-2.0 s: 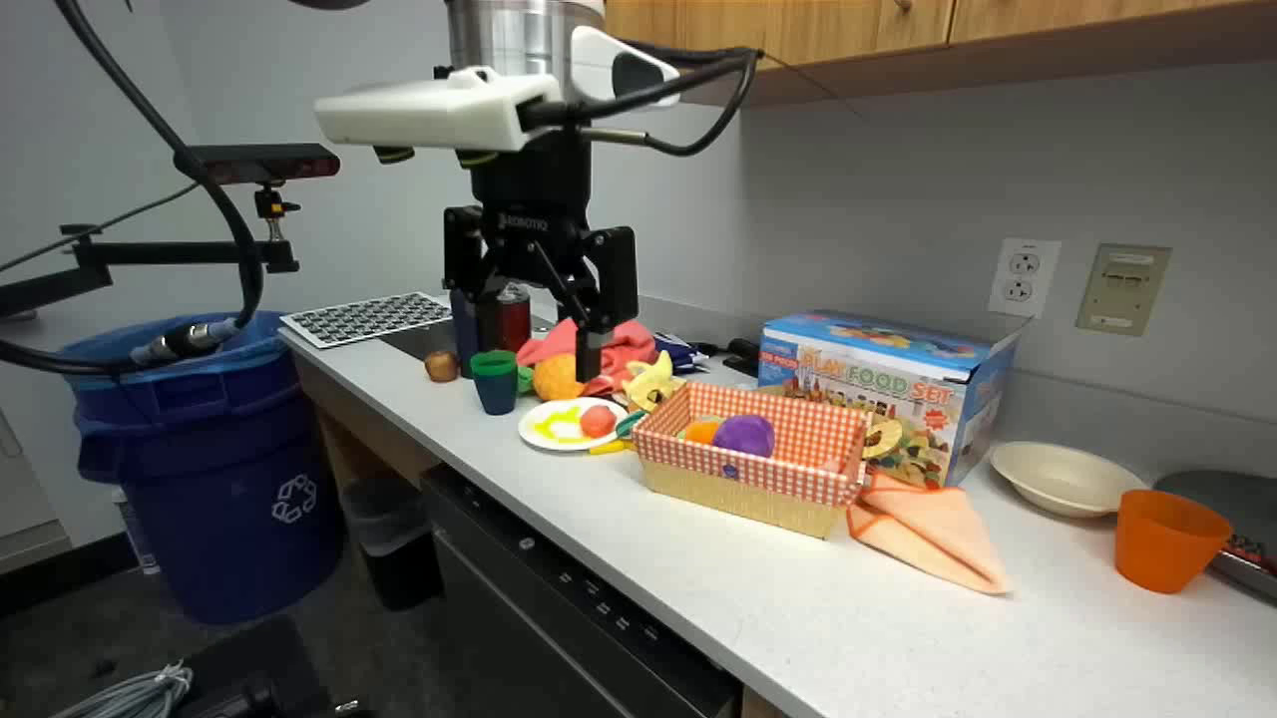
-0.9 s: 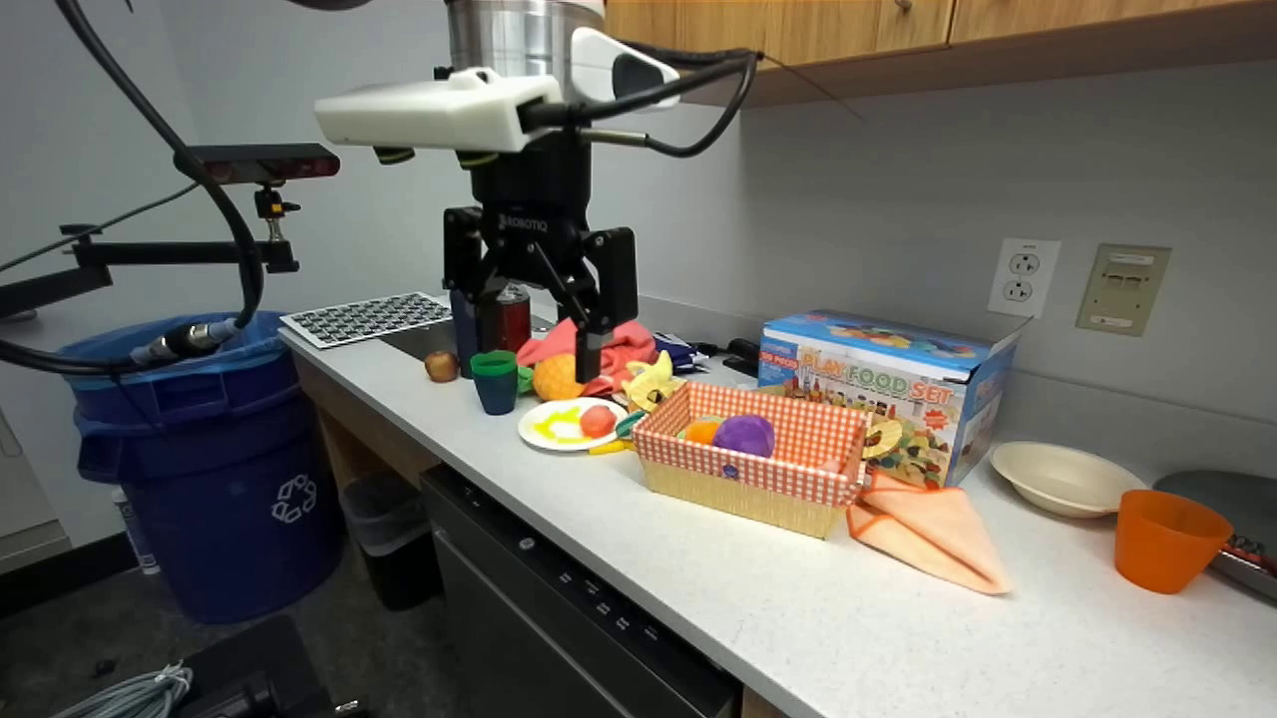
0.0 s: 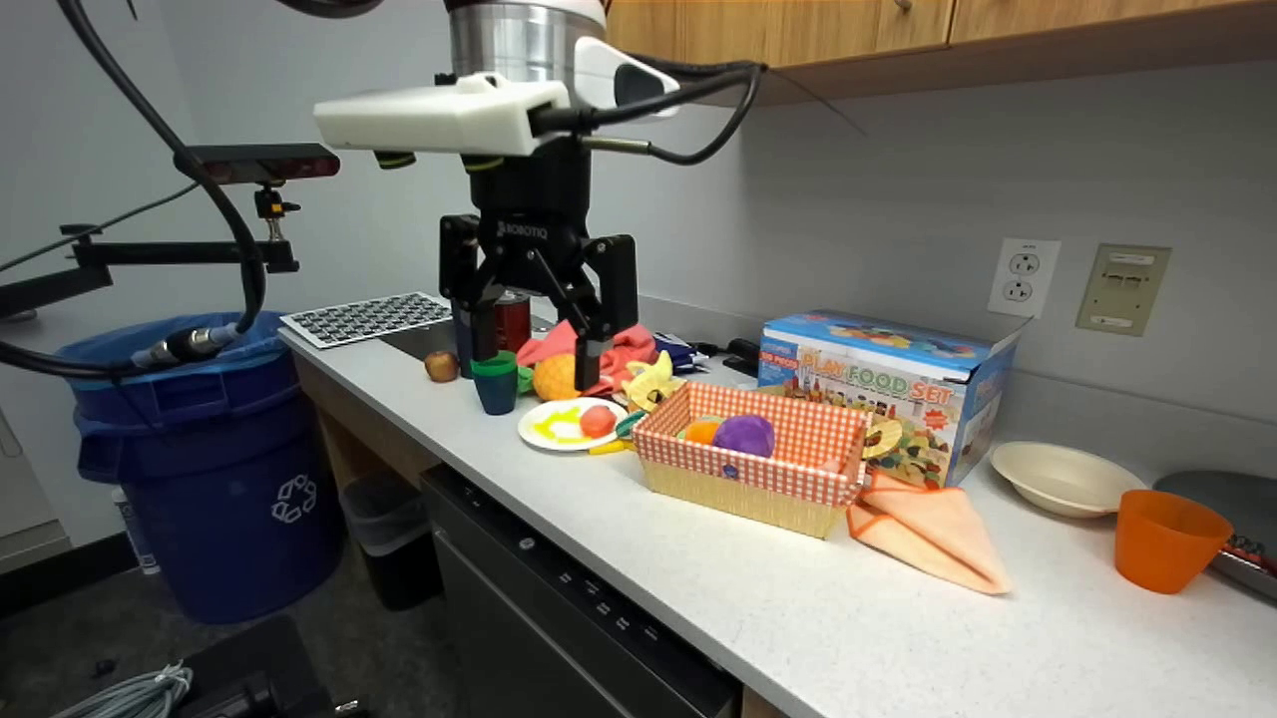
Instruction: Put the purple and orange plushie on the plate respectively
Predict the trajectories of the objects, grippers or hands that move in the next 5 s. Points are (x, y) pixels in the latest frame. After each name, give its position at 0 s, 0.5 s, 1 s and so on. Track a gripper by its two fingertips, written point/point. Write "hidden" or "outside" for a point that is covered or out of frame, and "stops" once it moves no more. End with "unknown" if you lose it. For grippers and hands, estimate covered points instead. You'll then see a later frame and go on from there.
gripper: (585, 387)/(491, 362) (621, 376)/(521, 364) (622, 374)/(522, 362) (622, 375)/(522, 362) (641, 361)/(540, 354) (643, 359)/(544, 352) (644, 358)/(545, 352) (626, 358)/(540, 340) (622, 359)/(540, 337) (638, 346)/(553, 328) (719, 327)/(639, 315)

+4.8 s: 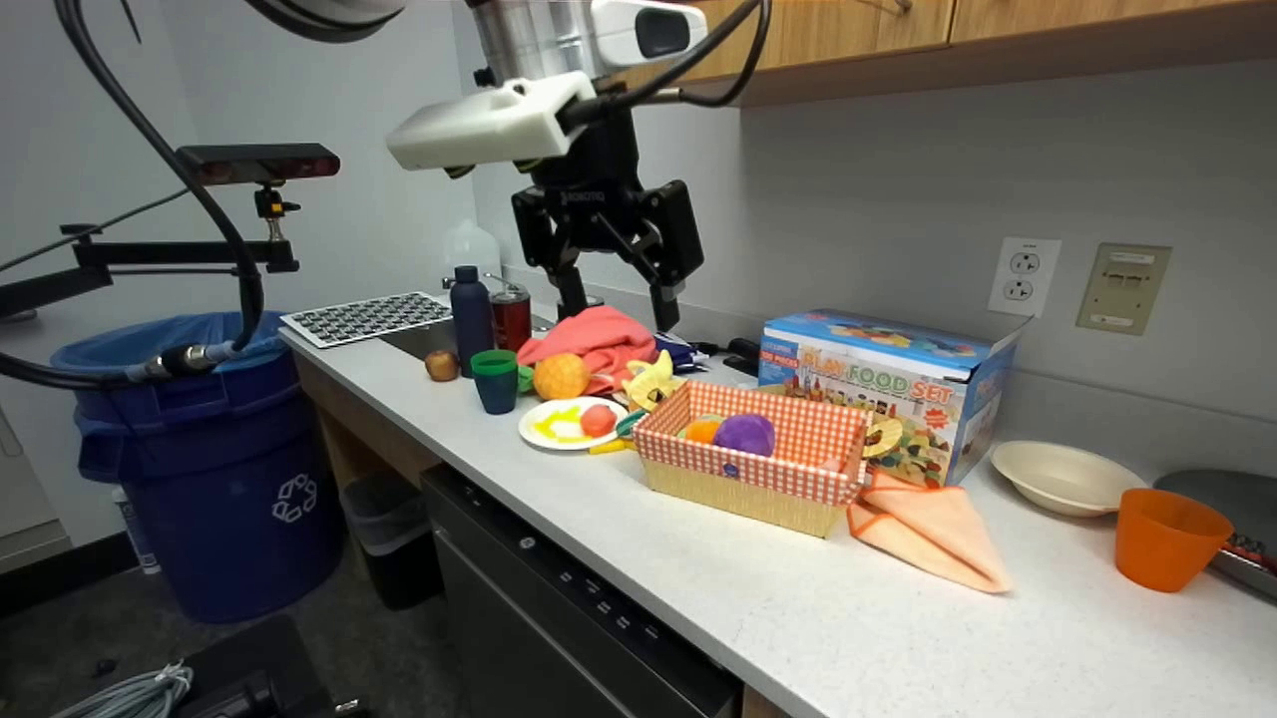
purple plushie: (742, 441) (742, 441) (749, 445) (756, 449) (748, 415) (658, 329) (595, 335) (555, 359) (549, 394) (521, 400) (505, 407)
gripper: (670, 326)/(585, 314) (761, 363)/(689, 347) (775, 420)/(712, 401) (790, 470)/(741, 454) (766, 429)/(743, 423) (675, 335)/(658, 333) (589, 332)/(573, 330) (567, 356)/(546, 353) (590, 351)/(537, 345) (634, 334)/(573, 333) (706, 332)/(639, 332)

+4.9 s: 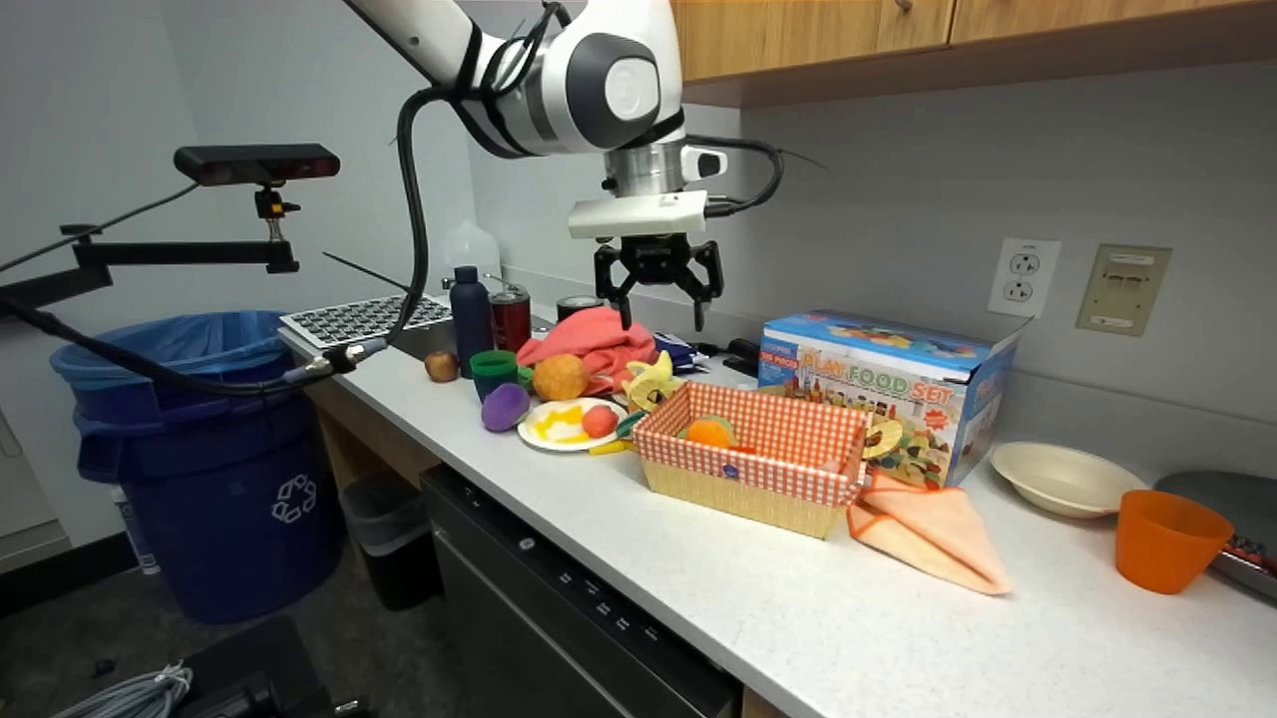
orange plushie: (706, 441) (706, 441) (706, 441) (717, 433) (702, 368) (659, 317) (594, 335) (567, 369) (562, 396) (555, 423) (555, 423)
gripper: (697, 328)/(630, 328) (738, 392)/(671, 385) (737, 444)/(675, 433) (737, 457)/(701, 451) (729, 414)/(727, 414) (666, 339)/(666, 339) (593, 370)/(593, 370) (570, 395)/(555, 392) (591, 378)/(545, 370) (607, 346)/(551, 338) (610, 329)/(553, 323)

